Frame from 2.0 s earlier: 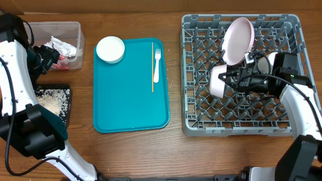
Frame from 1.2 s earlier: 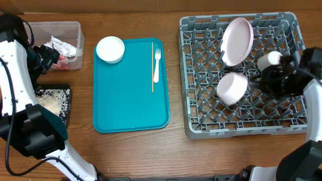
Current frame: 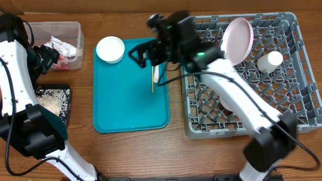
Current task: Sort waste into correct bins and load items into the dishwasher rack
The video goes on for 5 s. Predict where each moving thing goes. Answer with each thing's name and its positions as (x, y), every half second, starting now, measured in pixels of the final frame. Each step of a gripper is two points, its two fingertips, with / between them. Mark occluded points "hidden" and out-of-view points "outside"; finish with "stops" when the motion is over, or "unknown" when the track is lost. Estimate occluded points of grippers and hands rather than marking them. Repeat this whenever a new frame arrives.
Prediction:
robot's right gripper: (129, 55)/(148, 47) (116, 53)/(136, 44) (118, 50)/(138, 44) (124, 56)/(145, 50) (126, 57)/(147, 51) (122, 47)/(143, 42) (117, 47)/(136, 43) (117, 59)/(137, 55) (112, 72)/(130, 67) (135, 63)/(158, 60) (141, 60)/(159, 58)

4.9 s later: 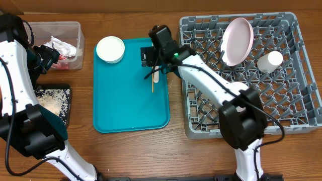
white plastic fork: (157, 65) (157, 65) (157, 65) (154, 68) (150, 70) (147, 72) stops
wooden chopstick: (152, 67) (152, 67) (152, 67) (149, 68) (145, 68) (142, 68) stops
robot's right gripper: (142, 57)/(161, 54) (142, 65)/(159, 63) (143, 68)/(160, 66) (140, 74)/(156, 72) (135, 77)/(150, 74) (129, 83)/(145, 80) (143, 65)/(160, 64) (138, 71)/(153, 71) (141, 70)/(156, 71) (144, 71)/(156, 71) (146, 74)/(158, 73)

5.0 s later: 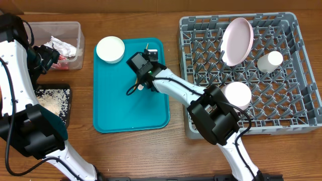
white plastic fork: (146, 73) (148, 75) (150, 73) (151, 69) (153, 60) (160, 50) (166, 49) (200, 32) (190, 44) (186, 49) (185, 49)
robot's right gripper: (146, 74)/(158, 73) (147, 78)/(157, 78) (153, 80)/(157, 80) (151, 80)/(153, 80) (152, 64)/(154, 64) (158, 55)/(161, 55) (167, 53)/(169, 53) (199, 37)/(201, 37) (183, 45)/(200, 43) (157, 45)/(174, 47) (130, 66)/(146, 68)

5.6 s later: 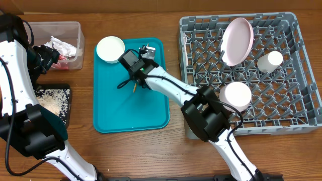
wooden chopstick: (141, 67) (147, 69) (150, 71) (156, 61) (176, 37) (195, 30) (203, 30) (195, 43) (187, 55) stops
robot's right gripper: (140, 69)/(152, 71) (148, 72)/(157, 73) (151, 74)/(151, 74) (156, 67)/(156, 67) (200, 26)/(200, 26) (208, 26)/(209, 26) (196, 38)/(196, 38) (187, 45)/(194, 45) (156, 44)/(176, 45) (124, 61)/(145, 56) (136, 53)/(159, 48)

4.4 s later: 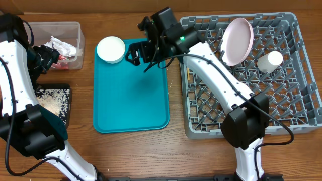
white bowl: (111, 50) (111, 50) (111, 50) (111, 50) (111, 50) (111, 50) (111, 50) (112, 51) (117, 55) (120, 57) (120, 57)
robot's left gripper: (42, 86)/(56, 64) (42, 86)/(56, 64) (50, 83)/(61, 60) (84, 47)/(105, 35) (91, 41)/(115, 39) (101, 50)/(121, 52) (106, 54)/(125, 58) (117, 58)/(123, 60) (127, 61)/(131, 62) (124, 62)/(144, 62) (99, 39)/(122, 33)
robot's right gripper: (126, 59)/(147, 55) (134, 55)/(157, 49) (137, 52)/(161, 47) stops

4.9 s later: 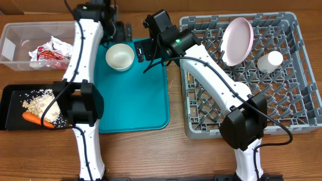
white bowl: (120, 57) (120, 57) (120, 57) (120, 57) (120, 57) (120, 57) (124, 64) (134, 43) (234, 24) hidden hidden
robot's left gripper: (106, 41)/(129, 37) (53, 37)/(78, 25) (13, 53)/(38, 36) stops
robot's right gripper: (138, 52)/(161, 47) (138, 52)/(161, 47) (138, 52)/(161, 47) (124, 46)/(147, 41) (117, 52)/(138, 49) (128, 59)/(140, 59) (137, 65)/(138, 65) (151, 43)/(151, 43) (257, 33)/(257, 33) (303, 62)/(303, 62) outside

